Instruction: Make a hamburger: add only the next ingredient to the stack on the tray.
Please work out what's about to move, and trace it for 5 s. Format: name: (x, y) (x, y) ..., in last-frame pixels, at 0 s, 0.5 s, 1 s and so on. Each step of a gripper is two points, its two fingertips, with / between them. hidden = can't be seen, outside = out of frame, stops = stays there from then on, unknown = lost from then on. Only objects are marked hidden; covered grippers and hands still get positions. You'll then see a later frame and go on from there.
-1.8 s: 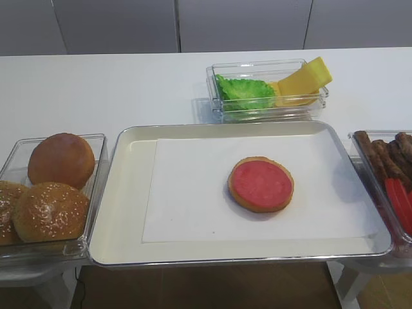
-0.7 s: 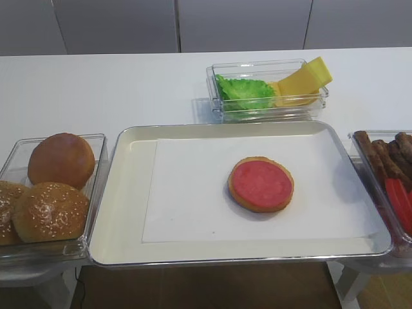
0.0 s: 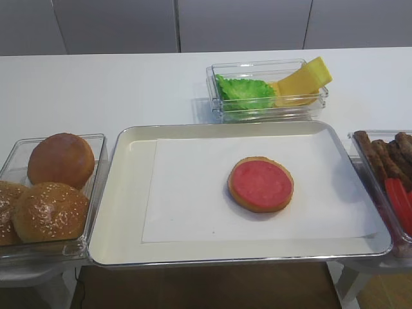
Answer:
brown burger patty: (371, 158) (371, 158) (371, 158) (371, 158) (371, 158) (374, 158) (378, 157) (385, 134) (363, 122) (299, 145) (292, 147)
robot's right gripper: outside outside (406, 86)/outside (365, 132)/(391, 130) (354, 141)/(378, 137) (358, 146)/(370, 144) (364, 144)/(373, 143) (383, 114)/(392, 112) (358, 100)/(367, 98) (286, 132)/(294, 130) (274, 140)/(282, 137)

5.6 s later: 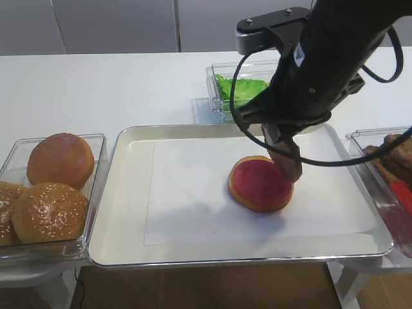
brown burger patty: (282, 149) (282, 149) (282, 149) (281, 148) (280, 149) (279, 150) (278, 151) (275, 151) (269, 153) (257, 176) (254, 181)
robot's right gripper: (274, 136)/(281, 134) (274, 139)/(282, 137) (272, 139)/(280, 137) (273, 136)/(281, 133) (271, 137)/(279, 134) (271, 137)/(279, 134) (271, 137)/(278, 134) (266, 139)/(278, 135) (255, 144)/(279, 137) (245, 158)/(278, 150) (246, 163)/(278, 155)

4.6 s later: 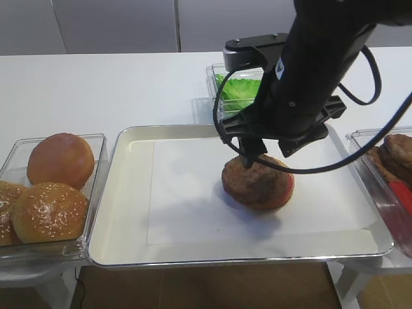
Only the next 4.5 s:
robot's right gripper: (245, 162)/(278, 154) (246, 163)/(279, 155) (284, 138)/(318, 128) (383, 117)/outside outside outside stops

